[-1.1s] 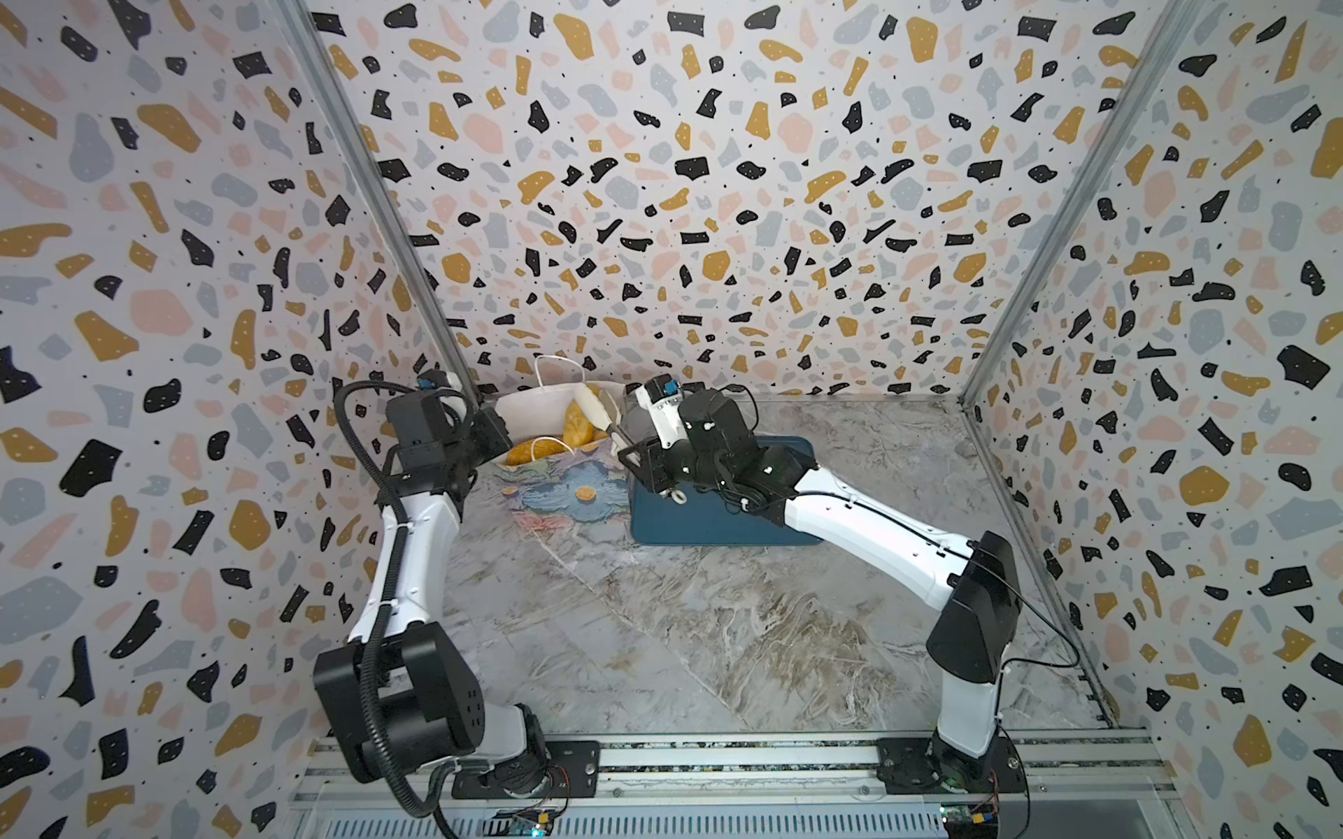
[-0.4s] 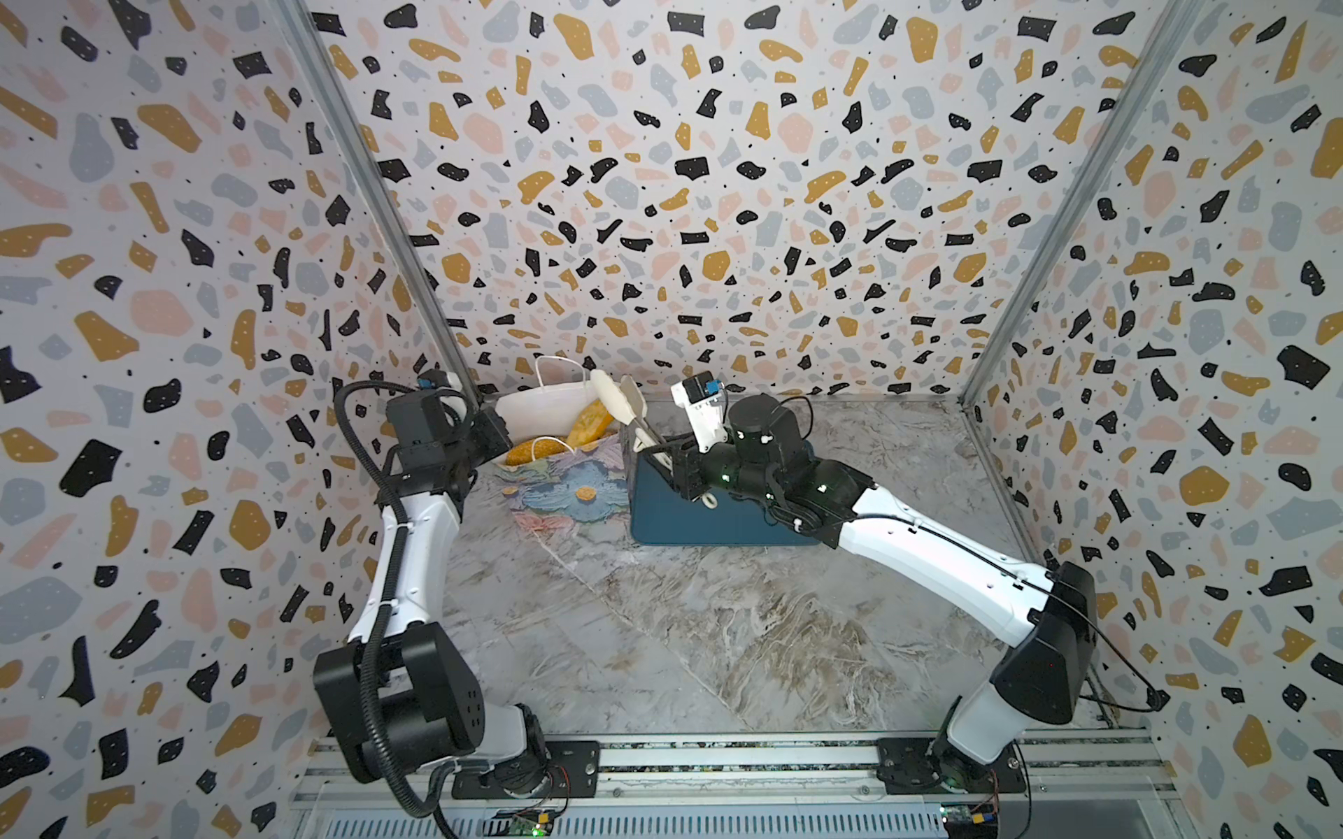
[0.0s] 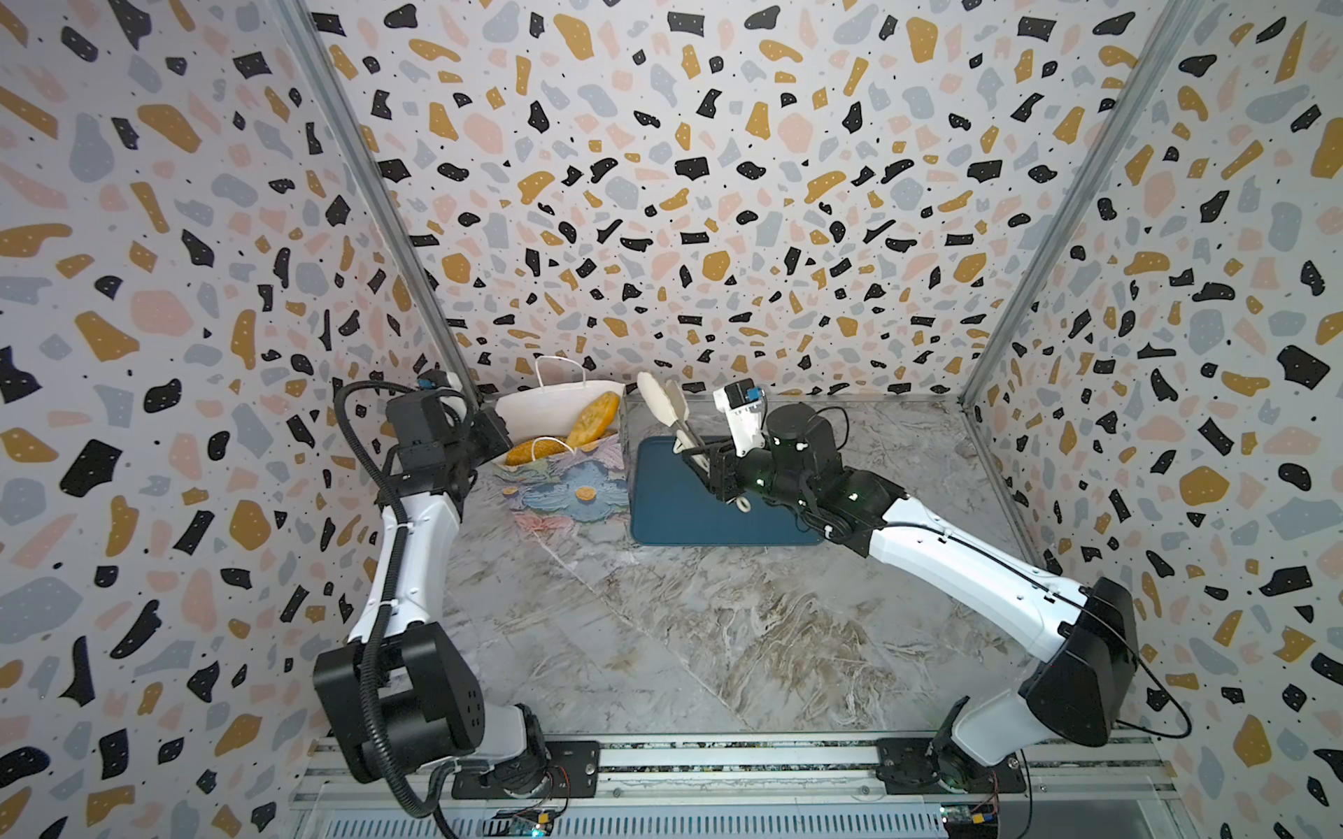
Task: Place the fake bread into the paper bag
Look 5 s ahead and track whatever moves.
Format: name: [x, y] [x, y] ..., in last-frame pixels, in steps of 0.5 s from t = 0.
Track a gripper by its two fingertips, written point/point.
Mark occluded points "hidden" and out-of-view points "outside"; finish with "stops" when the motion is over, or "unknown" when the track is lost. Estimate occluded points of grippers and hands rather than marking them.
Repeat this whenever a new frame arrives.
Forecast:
cream-tipped tongs: [688, 436] [728, 437] [789, 443] [820, 461] [860, 472] [865, 490] stops
left gripper: [499, 417]/[506, 426] [499, 417]/[506, 426] [499, 417]/[506, 426] [499, 415]/[508, 425] [499, 405]/[516, 419] [486, 397]/[504, 419] [481, 399]/[497, 422] [477, 403]/[495, 429] [471, 418]/[493, 446] [479, 455]/[506, 487] [508, 493]/[535, 522]
right gripper: [690, 459]/[707, 447] [730, 460]/[747, 447] [783, 461]/[802, 451] [813, 482]/[833, 474] [852, 489]/[873, 482] [852, 498]/[873, 494] [856, 495]/[877, 491] [854, 489]/[878, 484] [854, 482]/[883, 476] [873, 491]/[902, 487] [888, 505]/[917, 505]

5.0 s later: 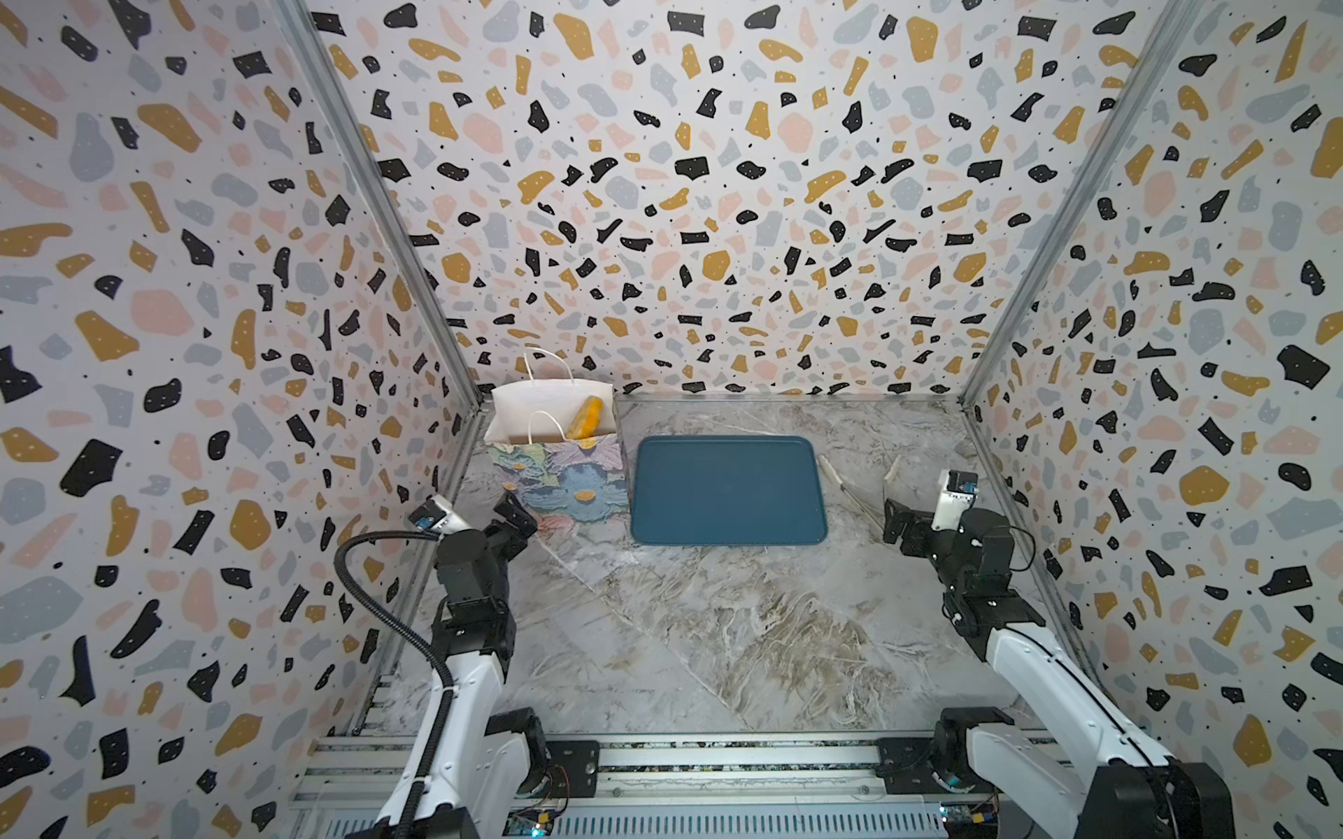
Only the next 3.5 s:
left gripper: [508, 493]/[535, 522] [530, 510]/[557, 540] [537, 522]/[562, 554] [552, 522]/[575, 554] stops
right gripper: [888, 505]/[917, 505] [886, 517]/[920, 519] [888, 522]/[923, 526] [889, 533]/[927, 538] [888, 536]/[924, 540] [887, 519]/[923, 523] [876, 513]/[912, 516] [873, 512]/[909, 514]

